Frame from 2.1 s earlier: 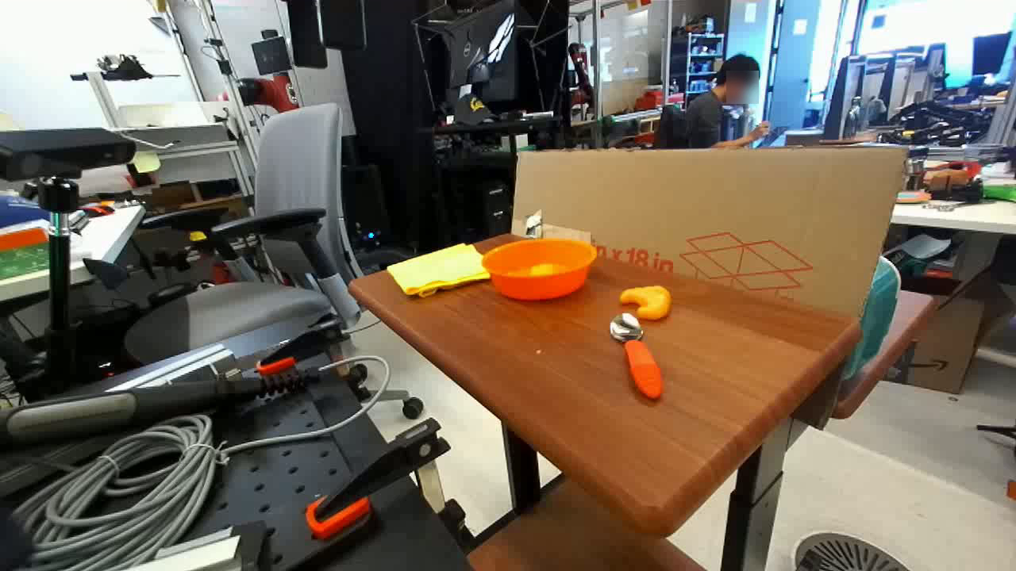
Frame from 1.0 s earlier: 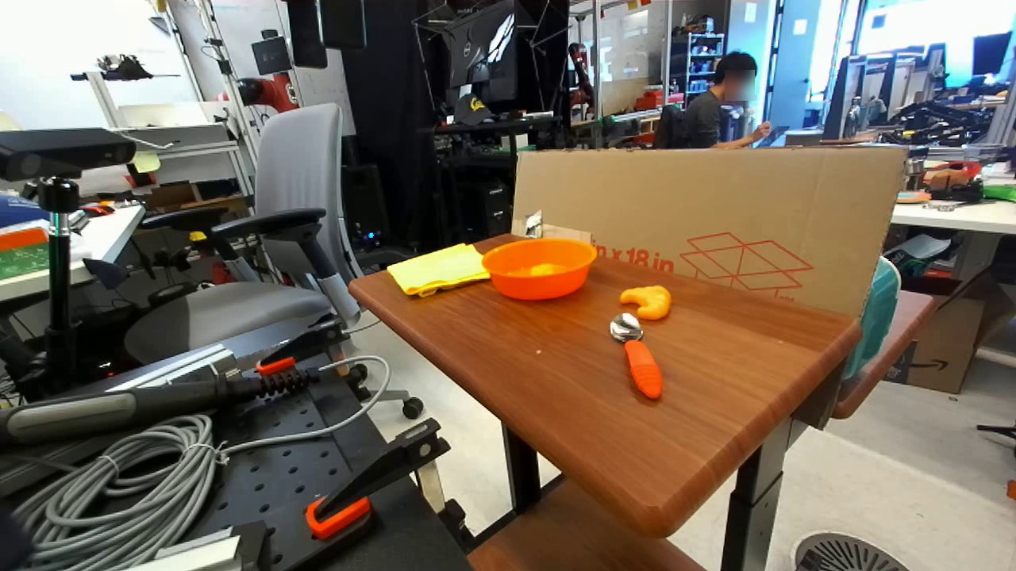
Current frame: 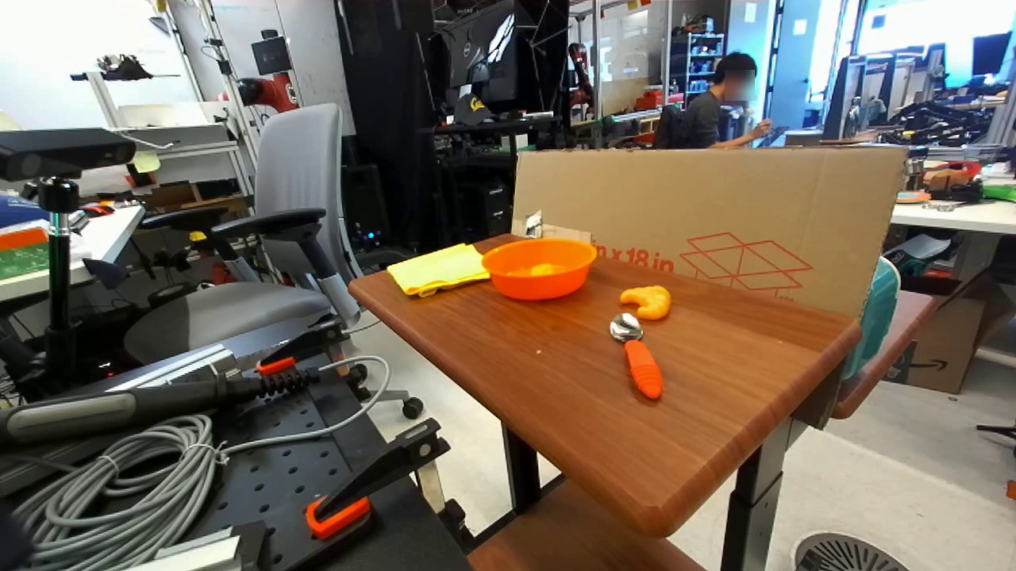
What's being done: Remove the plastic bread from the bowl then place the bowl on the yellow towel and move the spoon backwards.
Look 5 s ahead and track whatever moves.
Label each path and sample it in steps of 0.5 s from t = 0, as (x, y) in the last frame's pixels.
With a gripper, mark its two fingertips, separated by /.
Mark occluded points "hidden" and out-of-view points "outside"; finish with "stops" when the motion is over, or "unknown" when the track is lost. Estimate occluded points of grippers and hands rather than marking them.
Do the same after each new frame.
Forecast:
orange plastic bread: (543, 273) (543, 273) (543, 273) (543, 273) (543, 273) (543, 273) (543, 273) (543, 273) (545, 269) (553, 253) (560, 238)
gripper: (417, 28)/(369, 53) (499, 68)/(442, 87) (540, 129)/(489, 135) (553, 186)/(510, 183) (558, 233)/(516, 230) (560, 256)/(518, 254) (563, 262)/(521, 260) (568, 273)/(530, 270) (563, 278)/(544, 277) (567, 274)/(548, 272) (583, 244)/(564, 244)

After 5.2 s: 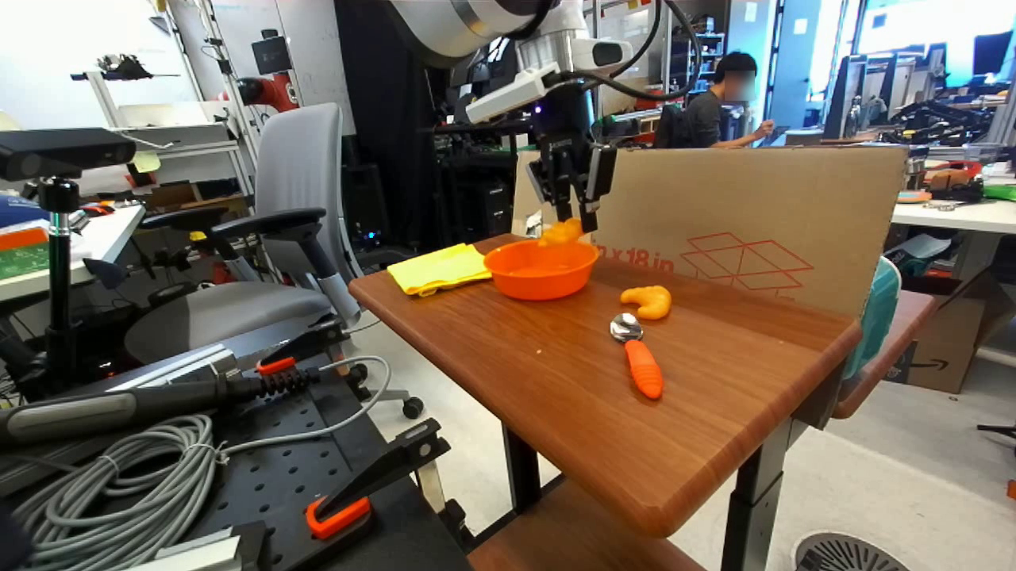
orange plastic bread: (564, 232) (565, 255) (567, 279) (550, 319) (541, 344) stops
gripper: (590, 231)/(569, 231) (604, 218)/(580, 218) (606, 272)/(580, 267) (580, 323)/(556, 314) (577, 347)/(553, 337) (588, 349)/(540, 328) (594, 337)/(539, 315) (586, 284)/(535, 264) (571, 232)/(528, 213) (575, 230)/(536, 210) (586, 262)/(551, 239)

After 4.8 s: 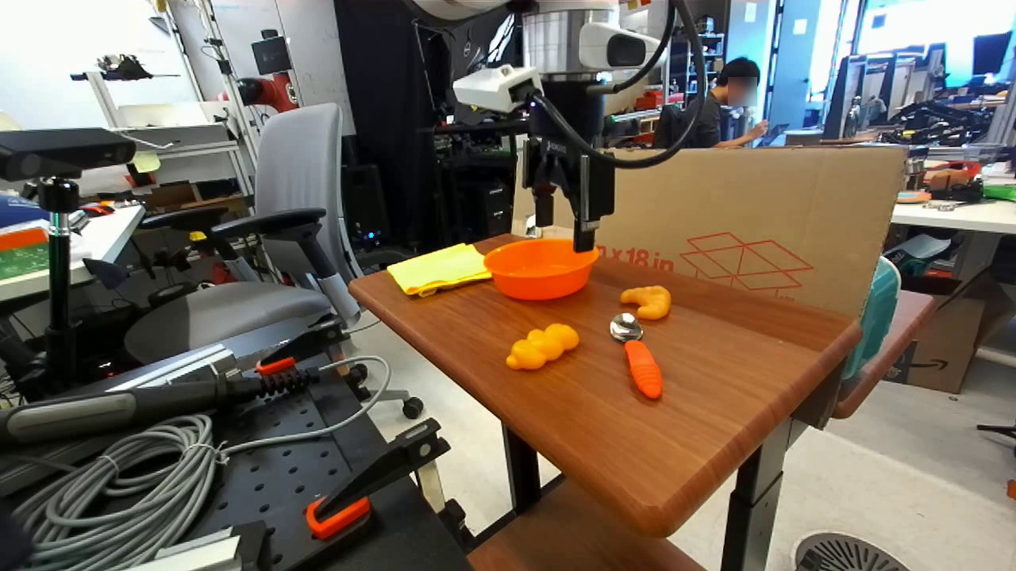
orange bowl: (541, 268) (541, 268) (541, 268) (553, 265) (564, 262) (552, 257) (514, 242) (468, 226) (440, 231) (431, 241) (432, 255)
gripper: (582, 249)/(545, 227) (589, 279)/(557, 255) (593, 294)/(571, 279) (590, 290)/(584, 286) (595, 277)/(591, 275) (584, 266)/(580, 264) (550, 244)/(546, 243) (501, 226)/(497, 224) (473, 230)/(469, 229) (462, 242)/(459, 240) (465, 257)/(462, 255)

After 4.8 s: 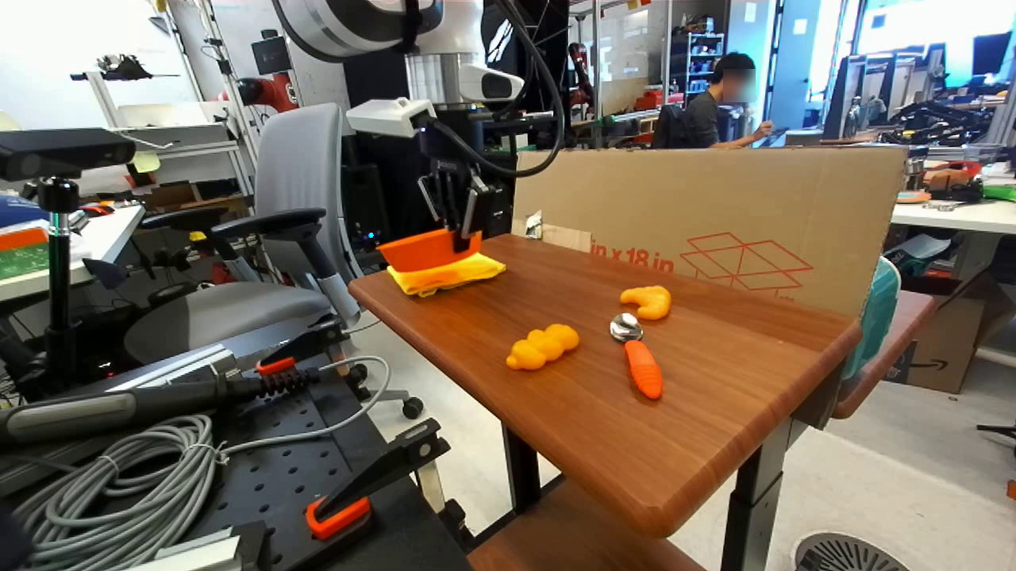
gripper: (463, 252)/(459, 251) (468, 261)/(464, 260) (472, 264)/(468, 263) (482, 265)/(460, 257) (488, 260)/(452, 247) (493, 240)/(456, 228) (523, 192)/(484, 183) (610, 160)/(554, 156) (723, 178)/(625, 185) (742, 257)/(624, 264) (729, 323)/(604, 332)

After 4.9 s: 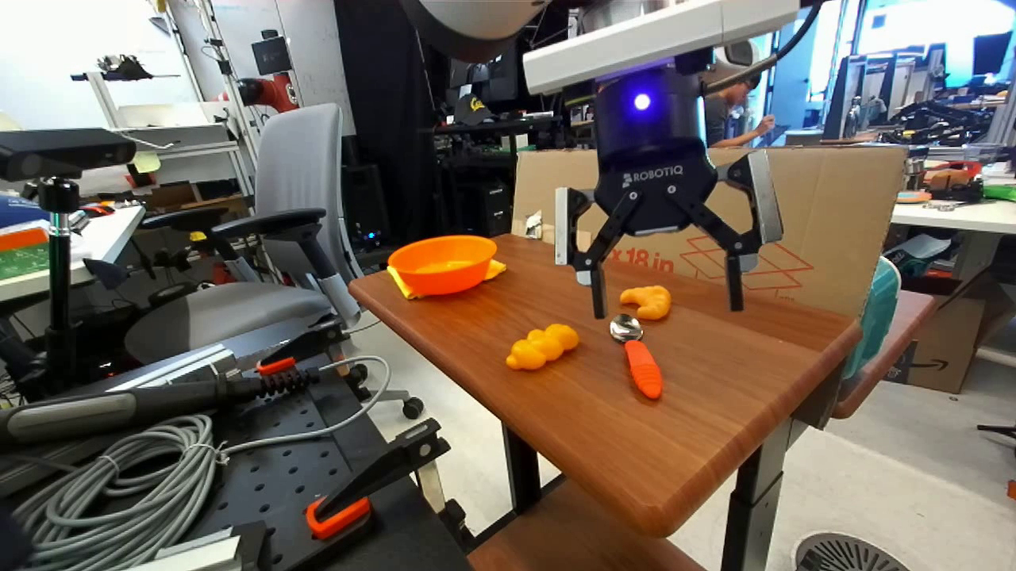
orange-handled spoon: (638, 355) (638, 355) (638, 355) (638, 355) (638, 355) (642, 357) (646, 357) (654, 336) (649, 266) (624, 258) (598, 250)
gripper: (732, 310)/(608, 317) (720, 352)/(597, 360) (712, 379)/(595, 386) (716, 371)/(607, 377) (709, 373)/(607, 377) (682, 381)/(637, 383) (673, 381)/(645, 382) (679, 361)/(651, 362) (671, 282)/(645, 285) (624, 237)/(602, 240) (593, 232)/(573, 235)

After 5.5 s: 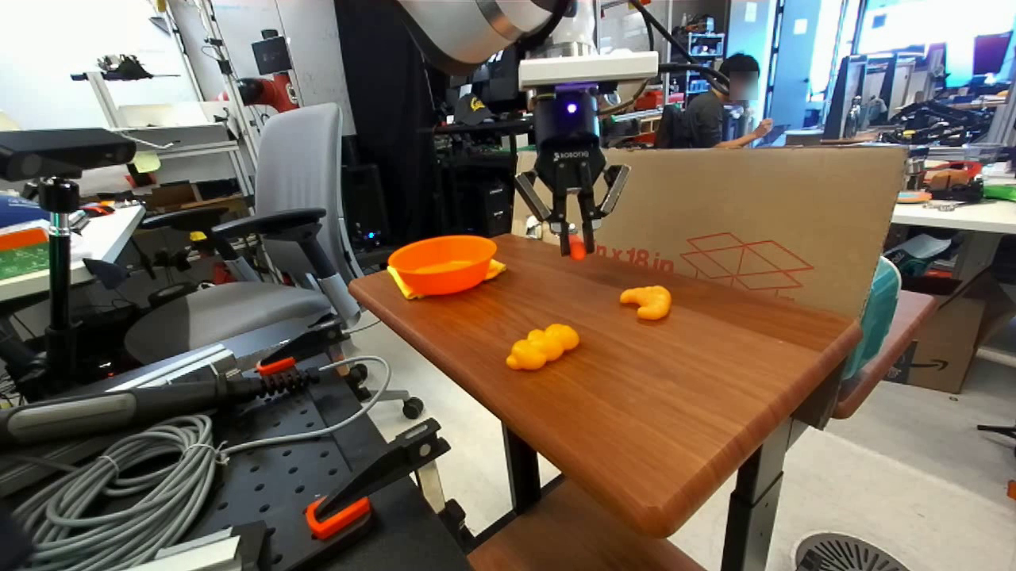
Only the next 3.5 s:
orange-handled spoon: (575, 243) (584, 256) (593, 270) (599, 279) stops
gripper: (589, 252)/(570, 253) (597, 268)/(578, 269) (605, 281)/(586, 282) (613, 287)/(592, 288) (638, 270)/(580, 272) (650, 252)/(581, 256) (658, 196)/(587, 205) (655, 191)/(583, 200)

